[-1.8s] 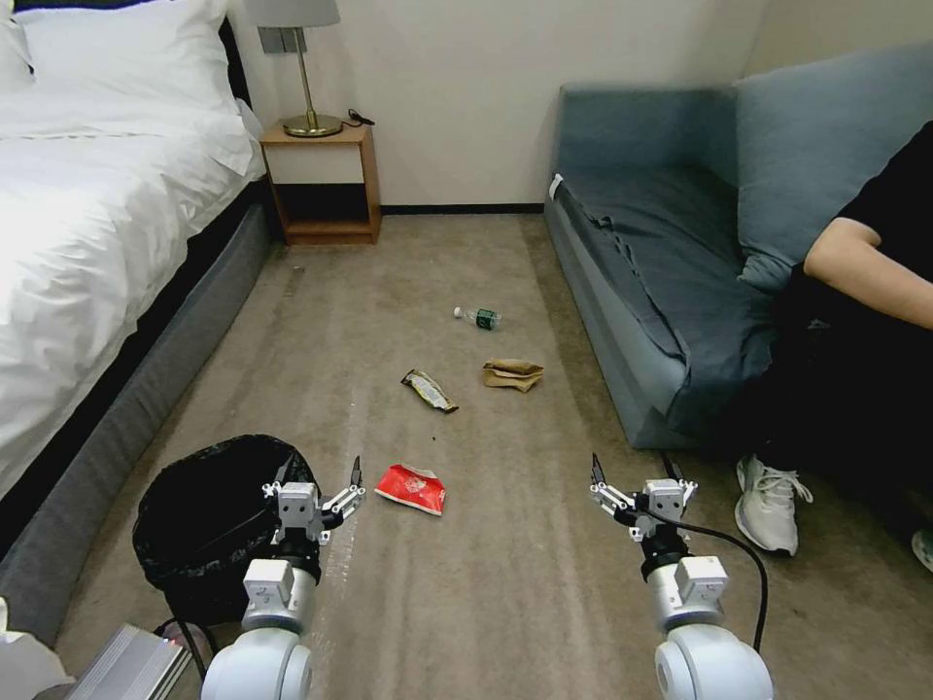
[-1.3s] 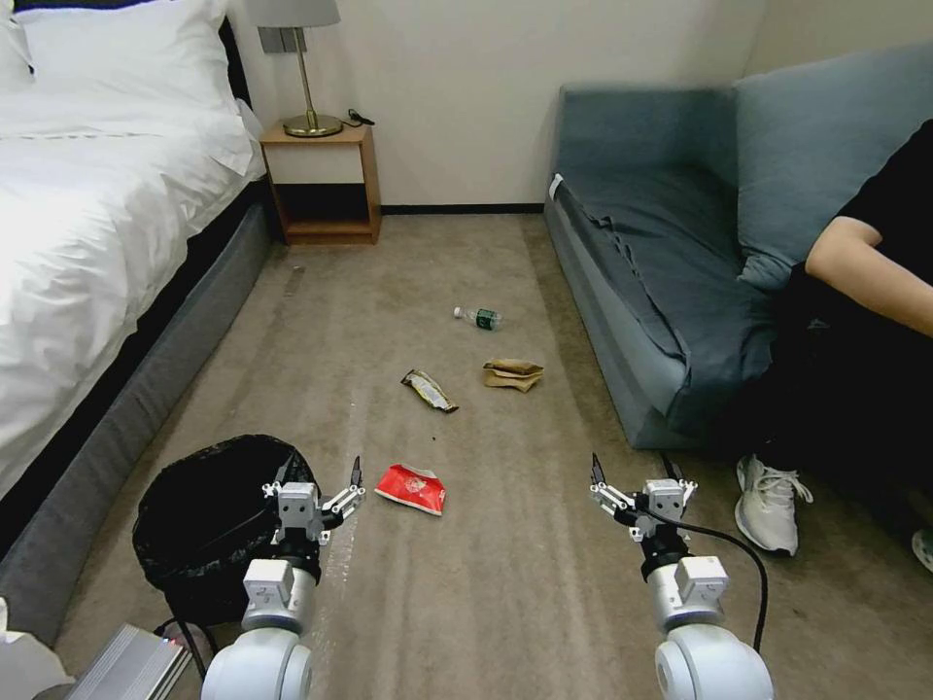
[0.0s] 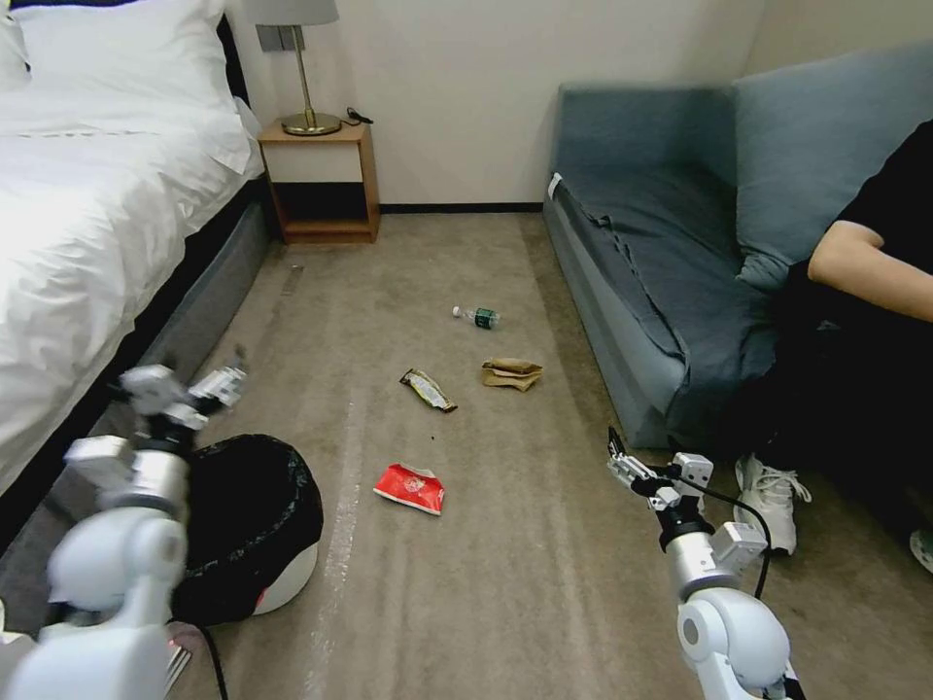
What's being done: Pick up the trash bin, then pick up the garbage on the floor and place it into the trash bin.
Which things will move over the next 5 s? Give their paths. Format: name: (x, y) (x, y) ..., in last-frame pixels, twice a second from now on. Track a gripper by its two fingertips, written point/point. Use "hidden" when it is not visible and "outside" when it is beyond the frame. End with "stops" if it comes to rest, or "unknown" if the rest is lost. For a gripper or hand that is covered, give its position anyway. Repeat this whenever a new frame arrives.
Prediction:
trash bin with black liner: (229, 528) (229, 528) (229, 528) (229, 528) (229, 528) (229, 528) (230, 528) (236, 526) (250, 519) (257, 510) (248, 484)
robot's left gripper: (162, 356)/(233, 346) (171, 386)/(240, 376) (173, 401)/(243, 391) (136, 439)/(210, 429) (96, 482)/(175, 473) (85, 501)/(163, 491) (110, 516)/(182, 506) (139, 519)/(178, 513) (169, 504)/(178, 503) (181, 489)/(187, 488) (171, 449)/(175, 448)
robot's right gripper: (668, 439)/(611, 431) (668, 424)/(611, 419) (660, 425)/(605, 420) (662, 427)/(607, 423) (657, 434)/(602, 430) (656, 435)/(602, 431) (639, 434)/(585, 431) (631, 426)/(579, 423) (618, 427)/(568, 424) (612, 442)/(562, 445) (605, 445)/(556, 449)

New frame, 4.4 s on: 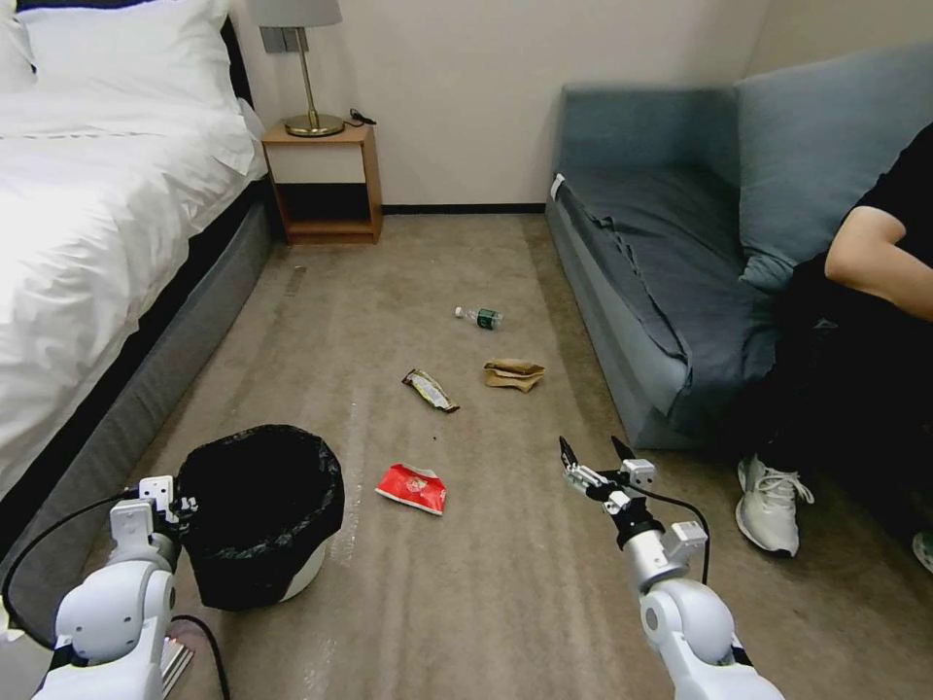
trash bin with black liner: (258, 515) (250, 489) (238, 464) (223, 441) (205, 430) (204, 427) (206, 427) (207, 428) stops
red paper packet: (411, 489) (411, 489) (411, 489) (411, 489) (411, 489) (411, 492) (410, 504) (409, 520) (407, 551) (404, 582) (400, 623)
yellow and silver snack wrapper: (429, 391) (429, 391) (429, 391) (429, 391) (429, 391) (429, 393) (429, 401) (428, 411) (427, 429) (426, 448) (425, 473)
robot's left gripper: (179, 496)/(186, 495) (175, 455)/(179, 455) (157, 426)/(161, 426) (135, 394)/(139, 394) (117, 385)/(122, 385) (125, 385)/(129, 385) (121, 385)/(126, 385) (123, 385)/(128, 385) stops
robot's right gripper: (612, 440)/(562, 442) (608, 444)/(559, 448) (594, 454)/(545, 461) (591, 459)/(543, 468) (586, 452)/(537, 462) (585, 442)/(536, 452) (585, 443)/(536, 452) (584, 446)/(535, 456) (583, 450)/(534, 460) (581, 457)/(532, 467) (581, 458)/(532, 468)

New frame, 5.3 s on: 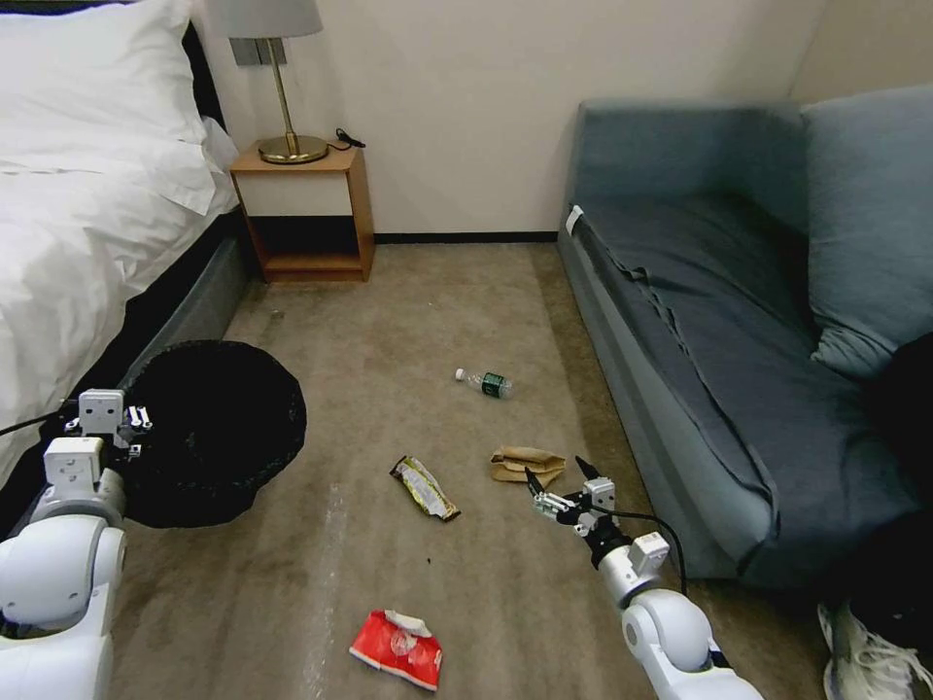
trash bin with black liner: (210, 433) (206, 435) (202, 437) (218, 444) (227, 456) (229, 459) (232, 460) (234, 463) (237, 464) (243, 464) (255, 449)
red paper packet: (398, 649) (392, 691) (392, 691) (392, 691) (392, 691) (392, 691) (391, 691) (388, 688) (387, 670) (392, 599) (390, 482)
yellow and silver snack wrapper: (424, 489) (421, 516) stops
robot's left gripper: (127, 392)/(132, 392) (122, 393)/(127, 393) (118, 395)/(122, 395) (138, 406)/(142, 407) (149, 416)/(153, 416) (150, 419)/(154, 419) (153, 419)/(157, 419) (156, 424)/(161, 424) (160, 426)/(164, 426) (163, 428)/(167, 428) (177, 412)/(181, 412)
robot's right gripper: (575, 460)/(526, 472) (560, 460)/(513, 473) (513, 504)/(474, 535) (468, 582)/(442, 631) (434, 618)/(411, 675) (390, 634)/(364, 696) (400, 636)/(375, 695) (395, 658)/(379, 698) (386, 668)/(382, 678) (384, 607)/(384, 608) (392, 479)/(392, 479)

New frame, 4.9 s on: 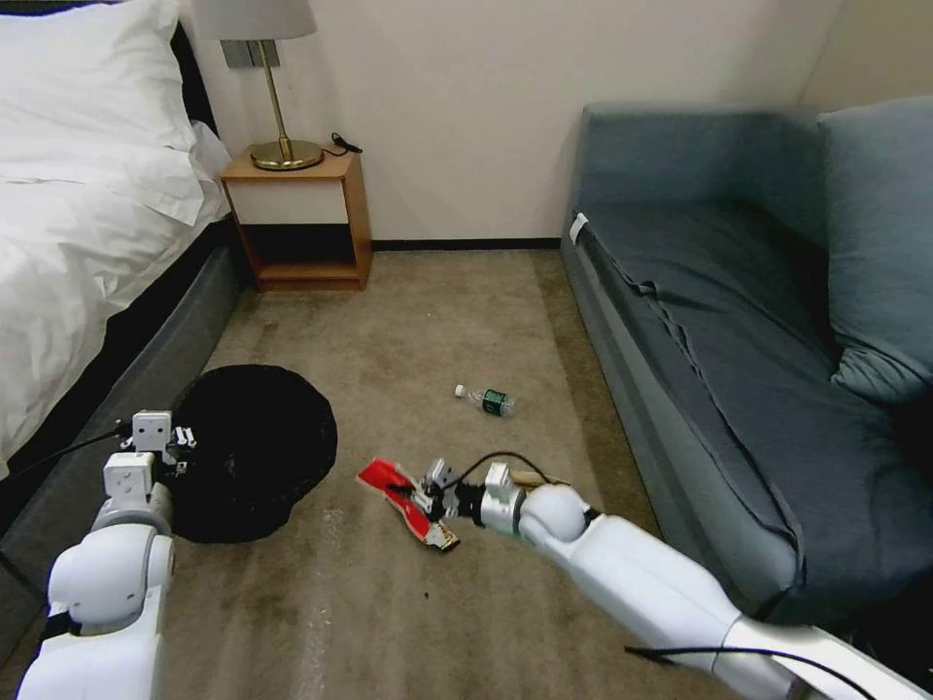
trash bin with black liner: (249, 452) (277, 436) (272, 437) (277, 440) (271, 442) (255, 446) stops
red paper packet: (397, 496) (363, 426) (321, 406) (273, 408) (249, 404) (265, 448) stops
robot's left gripper: (170, 416)/(174, 416) (205, 401)/(209, 401) (202, 403)/(206, 403) (207, 404)/(211, 404) (203, 407)/(207, 407) (179, 411)/(183, 411) (167, 409)/(171, 409) (171, 418)/(175, 418) (179, 408)/(183, 408) stops
robot's right gripper: (390, 497)/(390, 497) (357, 418)/(357, 419) (316, 396)/(316, 397) (273, 398)/(269, 405) (268, 391)/(240, 426) (347, 345)/(307, 382) (404, 382)/(369, 414) (440, 449)/(411, 480) (430, 484)/(401, 516) (425, 499)/(396, 532) (443, 503)/(414, 536)

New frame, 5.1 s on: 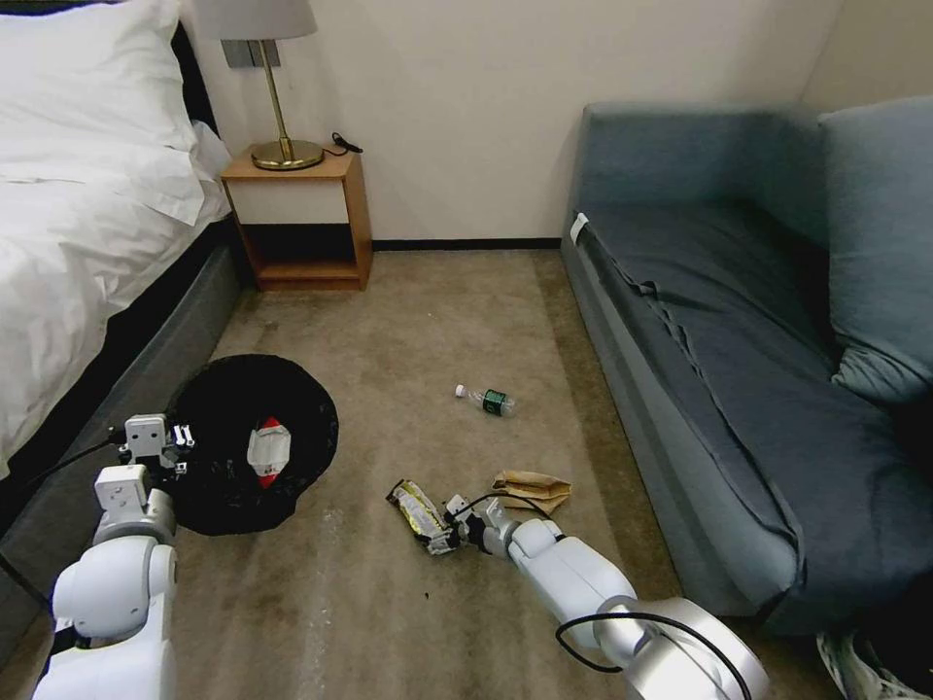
yellow and silver snack wrapper: (421, 516) (421, 516) (411, 519) (408, 522) stops
robot's right gripper: (446, 505)/(418, 537) (449, 509)/(421, 541) (434, 517)/(415, 539) (427, 528)/(423, 532) (425, 533)/(425, 533) (412, 533)/(412, 533) (415, 525)/(415, 525) (417, 525)/(408, 538) (421, 521)/(399, 555) (435, 524)/(409, 562) (431, 534)/(411, 564)

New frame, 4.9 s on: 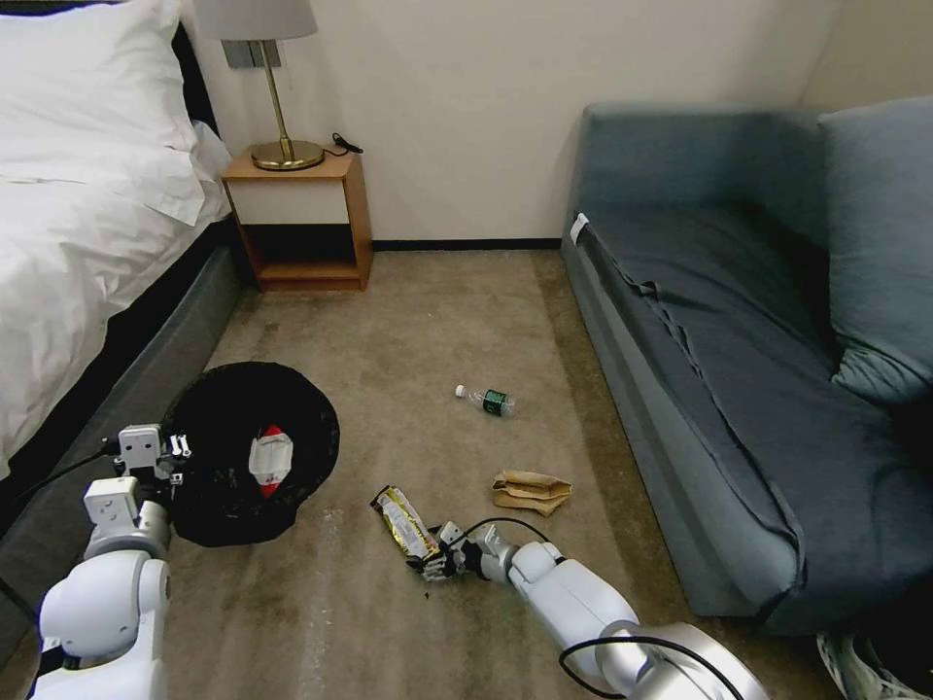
trash bin with black liner: (249, 454) (252, 452) (255, 455) (254, 459) (260, 466) (271, 470) (282, 470) (289, 468) (295, 466) (294, 464) (287, 462)
red paper packet: (270, 459) (273, 458) (276, 461) (273, 466) (279, 473) (290, 477) (301, 477) (307, 475) (313, 472) (312, 470) (306, 468)
yellow and silver snack wrapper: (405, 526) (397, 529) (392, 531) (403, 498) (444, 431) (431, 378) (375, 346) (336, 371) (300, 410) (280, 449) (271, 487)
robot's left gripper: (171, 420)/(175, 419) (174, 419)/(178, 418) (176, 422)/(180, 422) (174, 428)/(178, 427) (184, 432)/(188, 431) (194, 443)/(198, 442) (215, 437)/(219, 437) (230, 426)/(233, 426) (235, 432)/(238, 432) (221, 431)/(225, 431) (217, 430)/(221, 430)
robot's right gripper: (433, 531)/(411, 564) (424, 543)/(416, 555) (415, 551)/(415, 551) (426, 528)/(426, 528) (464, 452)/(464, 452) (483, 377)/(483, 377) (390, 377)/(389, 377) (324, 437)/(324, 438) (316, 463)/(311, 468) (324, 454)/(297, 484) (359, 427)/(318, 470)

